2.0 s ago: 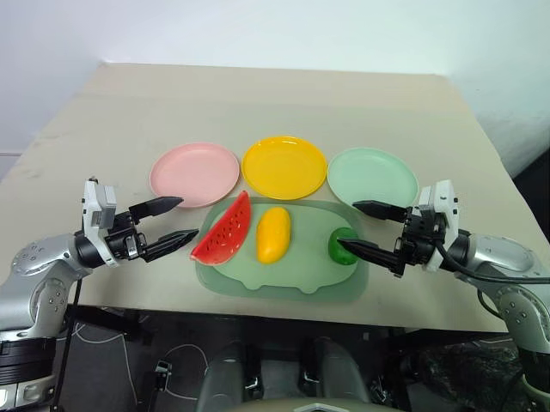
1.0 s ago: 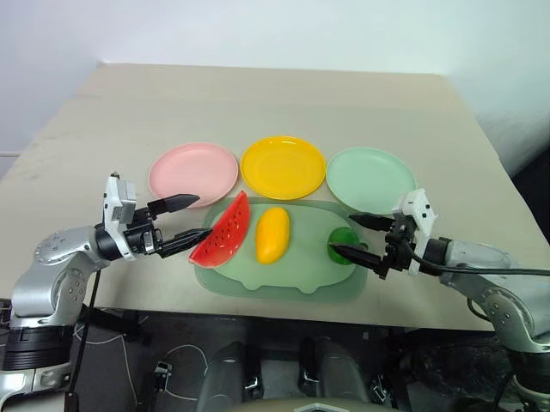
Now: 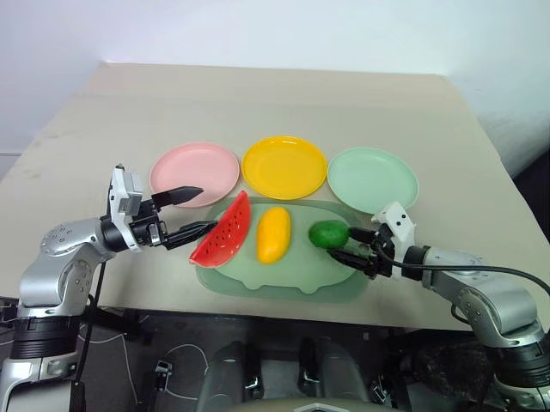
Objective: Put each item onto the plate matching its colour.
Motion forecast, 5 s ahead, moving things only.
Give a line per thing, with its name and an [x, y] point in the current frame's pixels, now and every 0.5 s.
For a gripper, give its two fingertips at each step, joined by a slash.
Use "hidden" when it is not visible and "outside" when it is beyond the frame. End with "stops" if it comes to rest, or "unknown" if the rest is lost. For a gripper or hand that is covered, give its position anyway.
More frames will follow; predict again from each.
green lime: [329, 234] [334, 226] [349, 222] [360, 221] [359, 223] [360, 229] [360, 222] [362, 175] [362, 176] [354, 176] [353, 176]
left gripper: [205, 190]/[219, 221] [203, 192]/[217, 223] [201, 194]/[216, 225] [198, 196]/[213, 227] [198, 194]/[213, 226] [199, 193]/[213, 224] [200, 190]/[216, 221] [201, 188]/[218, 220] [197, 190]/[214, 222] [189, 193]/[206, 225] [199, 185]/[217, 216]
right gripper: [343, 231]/[326, 250] [343, 219]/[327, 236] [346, 204]/[328, 224] [351, 193]/[331, 215] [356, 201]/[335, 222] [353, 211]/[333, 234] [354, 205]/[333, 226] [358, 159]/[334, 178] [357, 165]/[334, 181] [332, 181]/[310, 203] [293, 220]/[271, 236]

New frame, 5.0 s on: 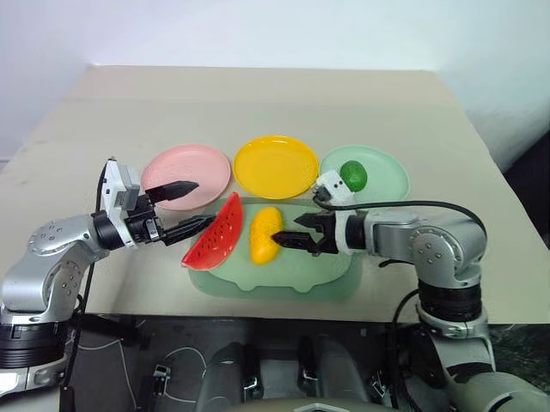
yellow mango: [266, 234] [264, 236] [261, 239] [265, 223] [283, 161] [275, 161] [276, 161] [279, 161] [283, 161] [286, 161] [289, 161]
left gripper: [199, 185]/[217, 216] [199, 190]/[215, 222] [198, 194]/[213, 227] [197, 192]/[213, 224] [194, 188]/[212, 219] [181, 195]/[201, 225] [184, 189]/[205, 220] [172, 199]/[194, 227] [184, 202]/[209, 227] [196, 205]/[223, 227] [206, 215]/[235, 235]
right gripper: [293, 220]/[271, 236] [282, 221]/[256, 237] [272, 221]/[246, 243] [274, 208]/[249, 228] [292, 151]/[268, 162] [284, 152]/[260, 162] [286, 125]/[260, 139] [300, 160]/[279, 189] [301, 165]/[282, 196] [301, 171]/[284, 204] [300, 173]/[284, 208]

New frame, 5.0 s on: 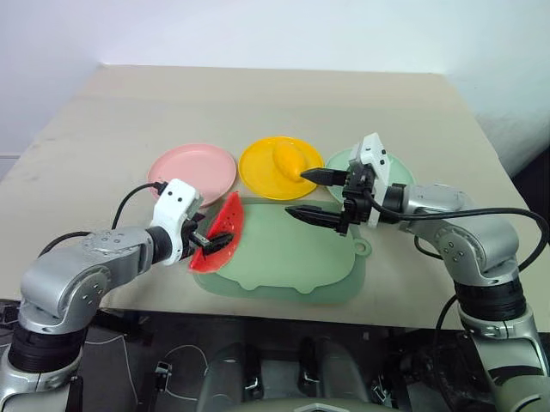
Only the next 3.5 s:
red watermelon slice: [219, 236] [217, 236] [198, 199] [178, 149] [192, 165] stops
left gripper: [206, 215]/[235, 235] [211, 222]/[236, 237] [192, 190]/[216, 201] [169, 147]/[193, 152] [184, 161]/[206, 167] [176, 144]/[204, 149] [169, 156]/[202, 178] [156, 187]/[184, 215]
right gripper: [300, 173]/[284, 208] [302, 170]/[284, 204] [302, 169]/[284, 202] [303, 166]/[284, 200] [307, 163]/[287, 197] [308, 163]/[289, 197] [313, 165]/[292, 197] [327, 183]/[308, 212]

